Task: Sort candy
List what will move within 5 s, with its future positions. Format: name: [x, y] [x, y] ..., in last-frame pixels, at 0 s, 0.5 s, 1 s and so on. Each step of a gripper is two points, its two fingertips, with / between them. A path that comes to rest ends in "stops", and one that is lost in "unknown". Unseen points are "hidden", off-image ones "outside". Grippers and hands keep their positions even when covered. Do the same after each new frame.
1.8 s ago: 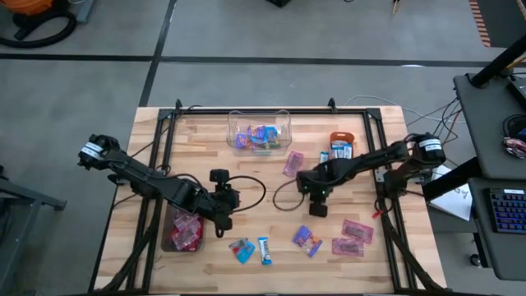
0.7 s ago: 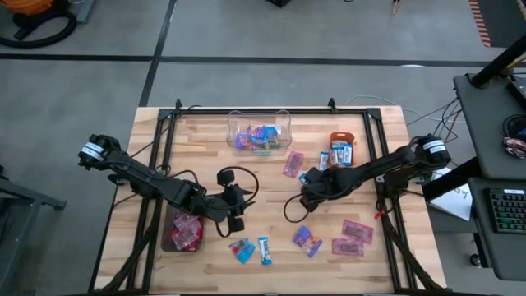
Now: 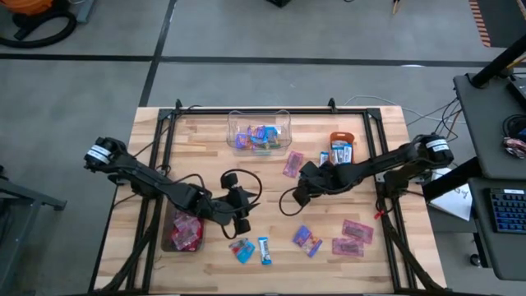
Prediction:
blue and white candy bar: hidden hidden hidden [307, 174] [317, 169] hidden hidden hidden [317, 168] [318, 171] [320, 173]
robot's right gripper: [300, 186]/[308, 179] [306, 189]/[313, 181] [307, 187]/[307, 187] [305, 180]/[305, 180] [340, 143]/[340, 143] [316, 161]/[316, 160] [316, 179]/[316, 179] [317, 186]/[317, 186] [314, 170]/[314, 170] [316, 177]/[316, 177] [317, 194]/[317, 194]

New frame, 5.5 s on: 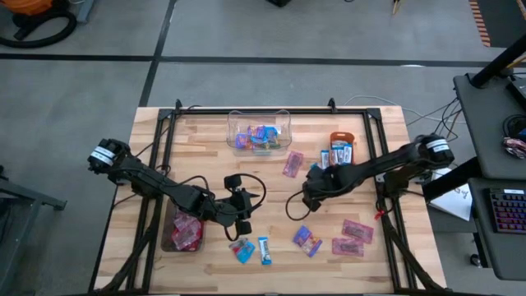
blue and white candy bar: [320, 173] hidden hidden hidden hidden hidden hidden hidden [340, 149] stops
robot's right gripper: [317, 191]/[319, 188] [318, 180]/[322, 176] [315, 187]/[319, 183] [316, 189]/[320, 181] [316, 196]/[316, 185] [313, 196]/[314, 193] [310, 193]/[310, 193] [310, 170]/[310, 170] [339, 141]/[339, 141] [338, 142]/[344, 138] [300, 165]/[304, 158]

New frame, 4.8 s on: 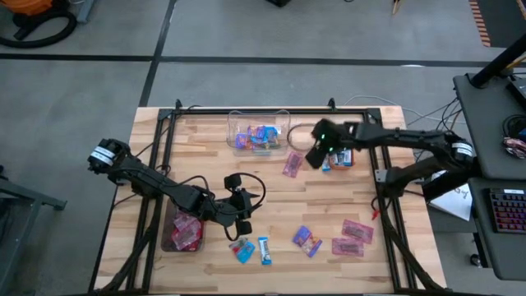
pink candy packet: [293, 164] [293, 164] [293, 164] [293, 164] hidden hidden [304, 197] [293, 197] [279, 197] [267, 194] [262, 191]
robot's left gripper: [260, 196]/[261, 203] [259, 197]/[261, 204] [259, 197]/[261, 204] [259, 197]/[261, 204] [259, 197]/[261, 204] [255, 199]/[256, 206] [254, 197]/[255, 204] [255, 200]/[256, 208] [261, 215]/[260, 222] [254, 192]/[255, 198] [255, 184]/[258, 190]
robot's right gripper: [311, 152]/[317, 147] [297, 175]/[300, 168] [287, 175]/[291, 169] [288, 180]/[288, 180] [300, 203]/[300, 203] [303, 198]/[306, 192] [299, 194]/[308, 188] [298, 194]/[305, 189] [292, 193]/[292, 192] [264, 194]/[264, 194] [261, 188]/[261, 188]

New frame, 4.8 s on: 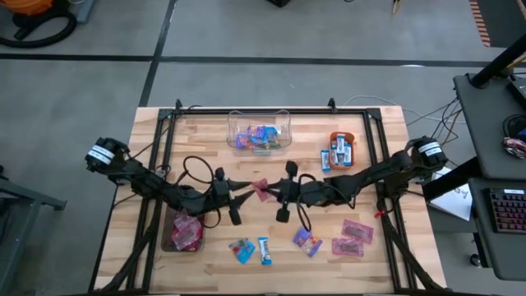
pink candy packet: [262, 190] [261, 193] hidden hidden hidden hidden [190, 206] stops
light blue candy pouch: [242, 250] [242, 250] [242, 250] [242, 250] [242, 250] [242, 250] [242, 250] [242, 250] [242, 250] [242, 240] [246, 196]
robot's left gripper: [252, 184]/[255, 190] [261, 188]/[264, 195] [263, 191]/[263, 191] [233, 198]/[233, 198] [189, 207]/[190, 208] [186, 206]/[190, 213] [234, 226]/[233, 235] [242, 234]/[241, 247] [241, 234]/[239, 246] [238, 239]/[238, 240] [241, 200]/[241, 200]
robot's right gripper: [263, 187]/[263, 186] [260, 190]/[261, 189] [261, 192]/[262, 187] [268, 193]/[270, 181] [268, 194]/[270, 182] [277, 196]/[280, 185] [299, 218]/[301, 208] [317, 235]/[318, 224] [321, 242]/[322, 231] [319, 240]/[320, 229] [312, 231]/[313, 220]

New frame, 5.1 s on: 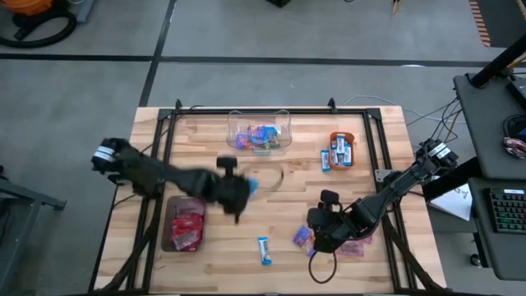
light blue candy pouch: [247, 187] [259, 135] [256, 132] [251, 135] [247, 136] stops
robot's left gripper: [242, 182]/[242, 182] [255, 133]/[255, 133] [248, 128]/[248, 128] [245, 127]/[247, 131] [262, 159]/[263, 164] [261, 188]/[261, 194] [253, 187]/[253, 192] [251, 183]/[252, 188] [251, 183]/[252, 188] [251, 183]/[252, 188] [256, 184]/[257, 189]
robot's right gripper: [310, 227]/[312, 216] [305, 224]/[307, 213] [301, 223]/[304, 212] [303, 228]/[306, 218] [319, 228]/[325, 220] [313, 190]/[320, 184] [320, 177]/[321, 167] [322, 172]/[321, 164] [322, 169]/[322, 166] [309, 182]/[309, 182] [312, 181]/[315, 179]

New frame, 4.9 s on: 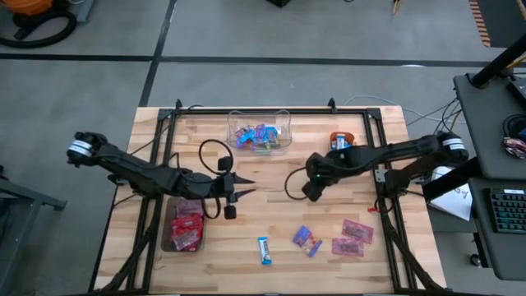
robot's left gripper: [254, 184]/[255, 189] [257, 182]/[257, 188] [257, 182]/[257, 188] [257, 182]/[257, 188] [256, 183]/[257, 188] [257, 183]/[258, 188] [257, 184]/[258, 189] [262, 208]/[262, 213] [252, 212]/[251, 218] [252, 213]/[252, 218] [256, 215]/[256, 220]
robot's right gripper: [312, 184]/[313, 182] [316, 182]/[325, 178] [311, 184]/[320, 181] [313, 182]/[314, 182] [317, 158]/[318, 158] [341, 145]/[343, 144] [333, 145]/[340, 143] [316, 166]/[321, 162] [317, 227]/[315, 219] [315, 251]/[312, 243] [312, 247]/[312, 245]

